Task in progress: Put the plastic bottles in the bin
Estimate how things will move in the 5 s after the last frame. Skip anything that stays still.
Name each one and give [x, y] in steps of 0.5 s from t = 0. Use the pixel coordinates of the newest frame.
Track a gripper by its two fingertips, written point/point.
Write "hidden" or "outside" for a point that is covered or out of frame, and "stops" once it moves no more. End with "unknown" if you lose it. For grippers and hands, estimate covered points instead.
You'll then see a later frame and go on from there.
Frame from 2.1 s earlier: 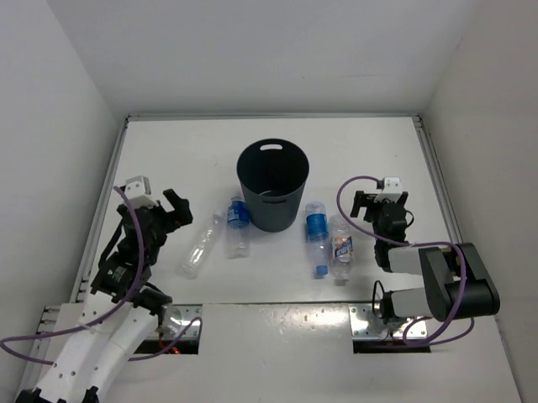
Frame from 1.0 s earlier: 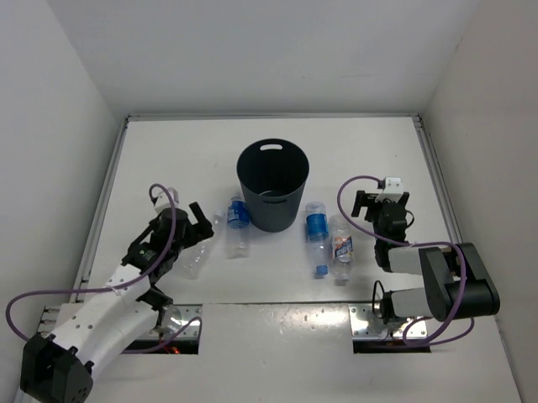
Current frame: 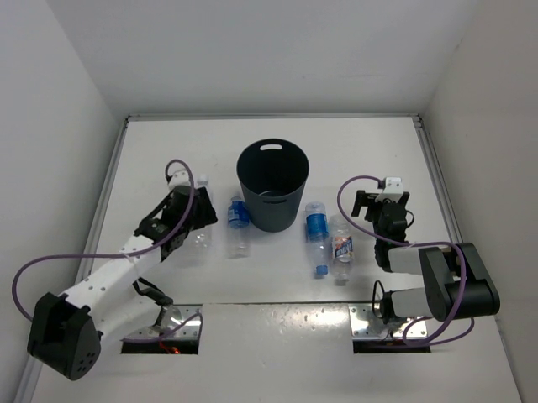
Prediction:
clear unlabeled bottle: [203, 213] [233, 167] [263, 120] [274, 154] [279, 177] [280, 184] [281, 189] stops
bottle with orange and blue label: [341, 249] [341, 249] [341, 249] [341, 249] [341, 249] [341, 249] [341, 249] [342, 249] [343, 249] [349, 223] [359, 164]
robot's left gripper: [194, 215]/[213, 210] [170, 128]/[191, 117] [251, 117]/[272, 114] [266, 130]/[290, 130] [251, 130]/[282, 129] [175, 158]/[208, 152] [151, 209]/[182, 198] [151, 216]/[181, 205] stops
robot's right gripper: [358, 197]/[386, 198] [358, 197]/[386, 198] [359, 197]/[387, 198] [359, 197]/[387, 198] [359, 197]/[387, 198] [360, 191]/[388, 193] [343, 182]/[371, 178] [337, 226]/[362, 224] [330, 239]/[353, 238] [337, 235]/[355, 235] [352, 143]/[372, 144]

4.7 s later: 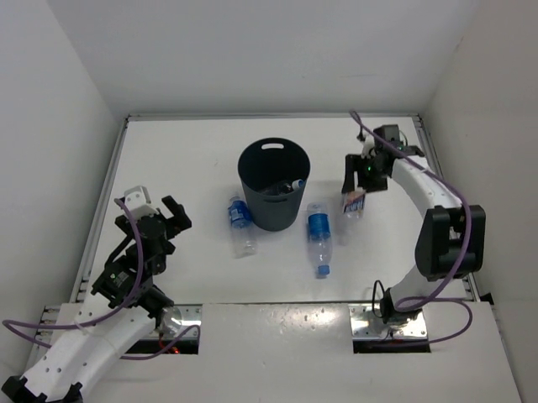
blue-label bottle with blue cap: [319, 238] [321, 238] [317, 238] [316, 238] [317, 238] [318, 238] [317, 238] [319, 238] [326, 243] [333, 246] [349, 166]
bottle with orange and blue label: [354, 200] [365, 129] [315, 123] [290, 136] [277, 157] [264, 177] [261, 181] stops
robot's right gripper: [345, 191]/[363, 191] [361, 109]/[383, 112] [331, 87]/[353, 86] [274, 139]/[291, 127] [265, 139]/[288, 122] [290, 116]/[322, 105] [333, 139]/[362, 142] [318, 205]/[340, 208] [318, 227]/[339, 227] [324, 236]/[337, 236] [342, 155]/[356, 153]

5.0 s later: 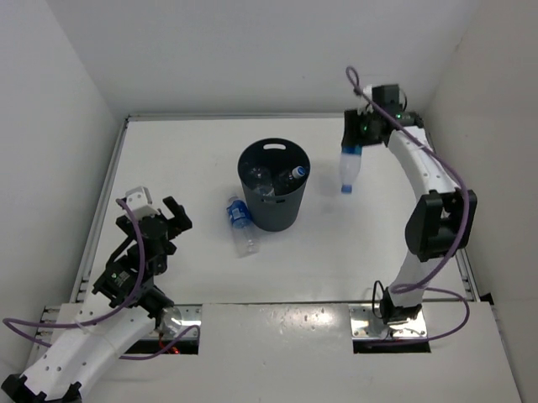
blue-label bottle with white cap: [241, 225] [241, 225] [241, 225] [241, 225] [240, 226] [239, 226] [241, 225] [243, 224] [232, 204] [208, 153] [231, 106]
blue-label bottle with blue cap: [351, 155] [363, 99] [299, 116] [285, 149] [277, 182] [270, 188] stops
robot's left gripper: [151, 217]/[182, 206] [152, 217]/[182, 206] [152, 217]/[182, 206] [152, 217]/[182, 206] [152, 217]/[183, 206] [184, 218]/[211, 209] [219, 221]/[244, 216] [233, 220]/[253, 216] [224, 210]/[236, 207] [198, 156]/[213, 152] [222, 108]/[239, 106]
robot's right gripper: [345, 144]/[358, 142] [366, 74]/[383, 75] [296, 103]/[308, 96] [280, 133]/[290, 124] [274, 135]/[296, 117] [279, 122]/[304, 102] [286, 132]/[311, 111] [299, 132]/[325, 110] [300, 134]/[326, 114] stops

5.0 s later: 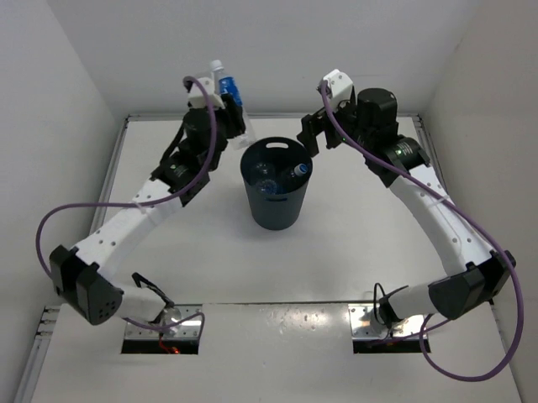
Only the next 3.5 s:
blue-label bottle with white cap: [232, 105] [269, 125] [280, 140] [279, 145] [276, 156] [275, 162] stops
robot's left gripper: [222, 108]/[239, 106] [267, 127]/[284, 128] [268, 144]/[286, 144] [259, 149]/[288, 146] [245, 133]/[279, 130] [195, 125]/[231, 122] [144, 183]/[174, 171] [147, 211]/[175, 197]
robot's right gripper: [299, 135]/[326, 115] [307, 134]/[336, 115] [310, 133]/[339, 114] [310, 134]/[339, 115] [309, 132]/[338, 114] [324, 133]/[357, 123] [344, 168]/[378, 164] [359, 193]/[391, 194]

